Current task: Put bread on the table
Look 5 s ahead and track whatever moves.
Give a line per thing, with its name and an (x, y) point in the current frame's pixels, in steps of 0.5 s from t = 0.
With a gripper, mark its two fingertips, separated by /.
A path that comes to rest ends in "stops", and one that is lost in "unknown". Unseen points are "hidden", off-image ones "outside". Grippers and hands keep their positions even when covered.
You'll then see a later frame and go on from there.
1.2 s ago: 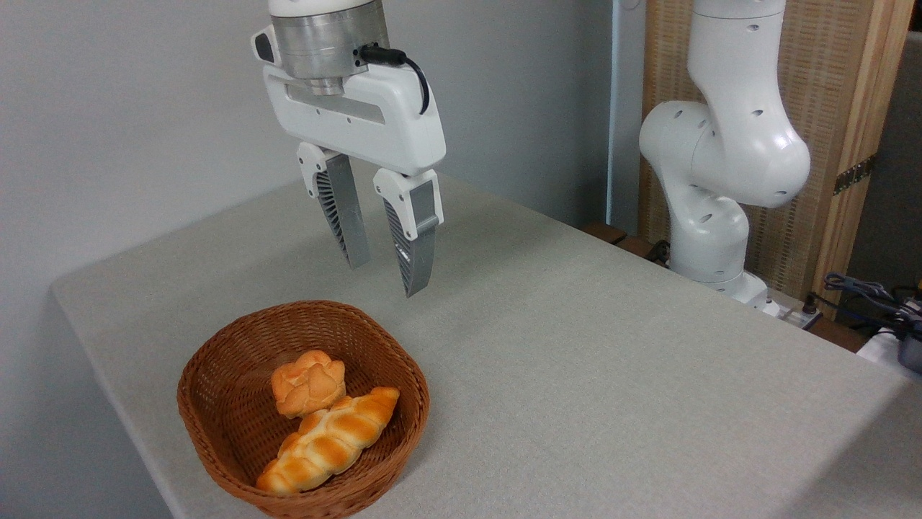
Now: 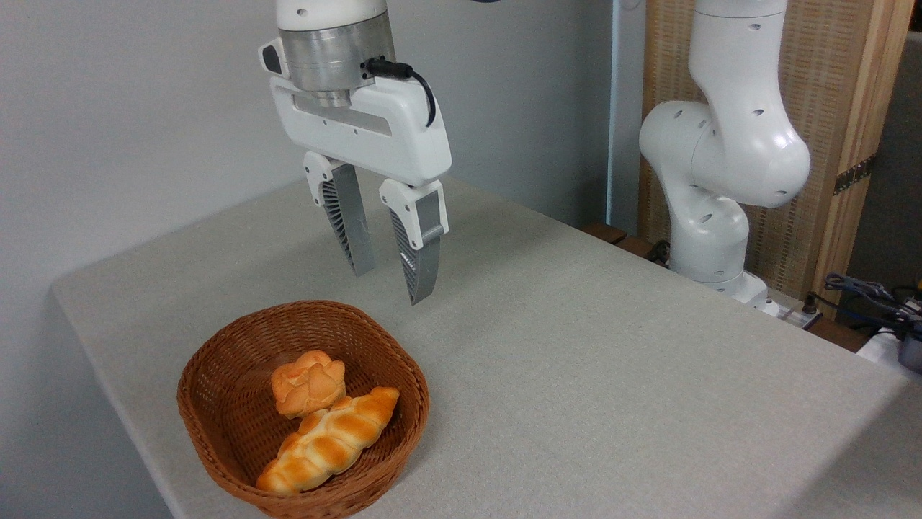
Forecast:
round knotted bread roll: (308, 385) (308, 385) (308, 385) (308, 385) (307, 384) (306, 382) (303, 381) (301, 368) (318, 338) (411, 267) (423, 276)
robot gripper: (364, 272)/(421, 301) (330, 300)/(383, 333) (296, 327)/(346, 365) (284, 344)/(332, 384) (286, 355)/(333, 393) (288, 359)/(330, 395) (291, 359)/(324, 391) (292, 349)/(317, 374) (308, 319)/(332, 342) (402, 247)/(424, 270) (416, 257)/(434, 280)

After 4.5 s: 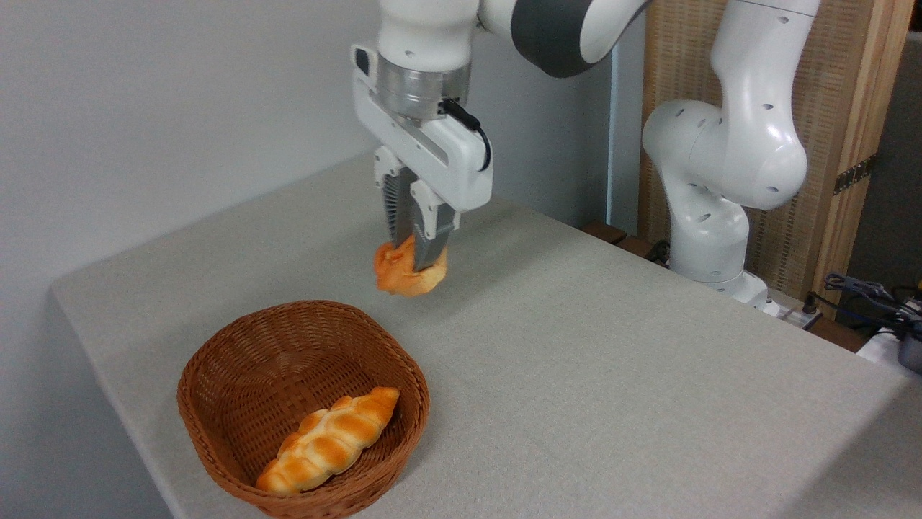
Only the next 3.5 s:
round knotted bread roll: (411, 267) (423, 276) (437, 286) (452, 294) stops
robot gripper: (402, 247)/(424, 270) (416, 257)/(434, 280) (427, 264)/(443, 290) (422, 258)/(448, 297) (367, 238)/(404, 278) (327, 241)/(369, 278) (318, 254)/(362, 289) (314, 258)/(360, 293)

